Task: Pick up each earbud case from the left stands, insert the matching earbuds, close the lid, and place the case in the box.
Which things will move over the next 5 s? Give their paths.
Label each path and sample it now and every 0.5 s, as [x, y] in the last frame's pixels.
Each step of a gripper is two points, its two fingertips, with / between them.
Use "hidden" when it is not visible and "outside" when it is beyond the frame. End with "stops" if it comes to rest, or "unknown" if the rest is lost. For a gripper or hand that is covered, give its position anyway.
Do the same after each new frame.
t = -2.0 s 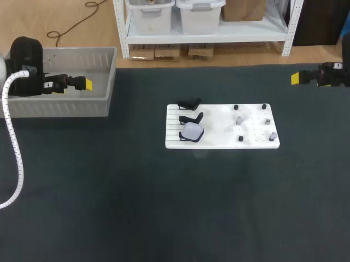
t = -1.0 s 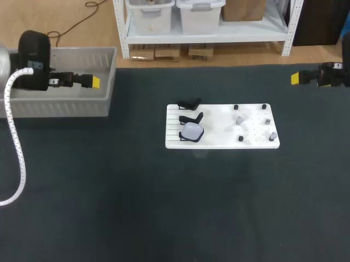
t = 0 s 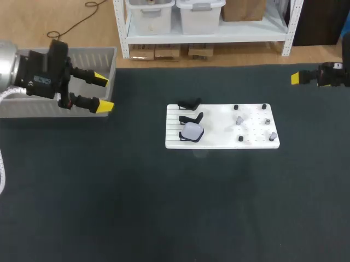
robot's left gripper: [107, 84]/[111, 106] [130, 94]/[130, 118] [148, 104]/[146, 129] [162, 112]/[161, 136] [174, 118]/[173, 135] [180, 124]/[179, 139] [185, 126]/[185, 139] [188, 127]/[188, 139] [190, 128]/[189, 138] stops

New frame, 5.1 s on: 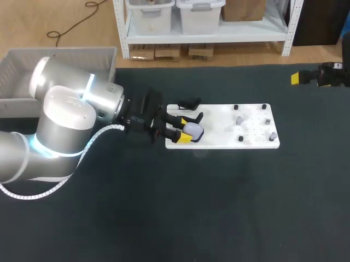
lavender earbud case: [192, 131] [189, 117] [185, 103] [181, 99] [177, 97] [180, 96] [187, 99] [190, 102] [189, 104] stops
robot's left gripper: [191, 129]/[190, 138] [190, 129]/[190, 135] [185, 103]/[184, 110] [177, 98]/[177, 105] [176, 96]/[175, 103] [178, 95]/[177, 102] [188, 98]/[187, 105] [191, 101]/[190, 108] [189, 104]/[188, 111] stops
robot's right gripper: [293, 82]/[318, 83] [293, 82]/[318, 83] [293, 82]/[318, 83] [293, 82]/[318, 83] [293, 82]/[318, 83] [293, 81]/[317, 83] [275, 93]/[298, 89] [263, 106]/[286, 100] [247, 116]/[271, 109] [221, 117]/[245, 108] [198, 119]/[223, 111]

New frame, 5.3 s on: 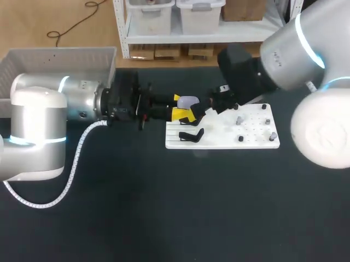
robot's right gripper: [191, 118]/[217, 111] [189, 116]/[215, 111] [191, 112]/[218, 109] [192, 109]/[219, 106] [192, 92]/[219, 88] [235, 97]/[264, 89] [270, 131]/[302, 115] [266, 138]/[296, 121] [266, 140]/[286, 130] [268, 144]/[282, 136] [270, 143]/[283, 135]

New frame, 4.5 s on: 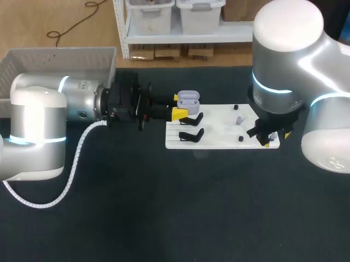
lavender earbud: [273, 136] [273, 136] [273, 136] [273, 136] [274, 136] [274, 136] [273, 135] [270, 127] [257, 110] [238, 97] [224, 100]
robot's right gripper: [268, 144]/[282, 136] [270, 143]/[283, 135] [270, 140]/[281, 133] [271, 140]/[281, 133] [272, 140]/[280, 135] [271, 141]/[280, 135] [271, 138]/[276, 135] [268, 130]/[274, 128] [248, 108]/[255, 106] [241, 100]/[249, 98] [223, 103]/[231, 102]

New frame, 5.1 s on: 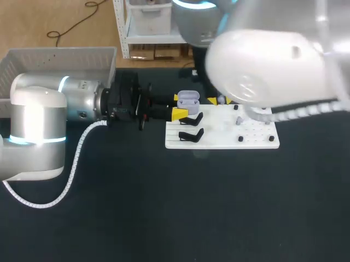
lavender earbud: [221, 100] [213, 98] [208, 94] [200, 88] [198, 87] [190, 91] [189, 93] [188, 97] [190, 98] [191, 100] [192, 102]
robot's right gripper: [219, 102]/[227, 102] [212, 100]/[219, 100] [207, 96]/[215, 96] [200, 88]/[206, 90] [198, 89]/[205, 91] [191, 92]/[197, 94] [189, 95]/[195, 96] [189, 98]/[194, 100] [191, 99]/[196, 101] [183, 95]/[198, 99] [199, 80]/[216, 85]

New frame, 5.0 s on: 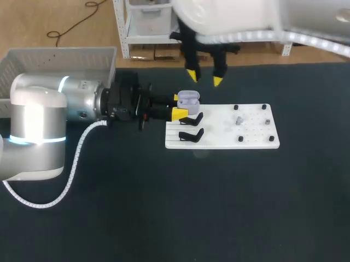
lavender earbud: [240, 120] [240, 120] [240, 120] [240, 120] [240, 120] [240, 120] [240, 120] [240, 120] [240, 117] [243, 105] [234, 85]
robot's right gripper: [199, 80]/[216, 85] [229, 91]/[247, 95] [237, 109]/[254, 111] [238, 117]/[253, 119] [239, 122]/[252, 125] [237, 121]/[248, 123] [239, 119]/[247, 121] [238, 120]/[244, 122] [239, 119]/[245, 120] [240, 107]/[246, 108] [238, 85]/[246, 87]

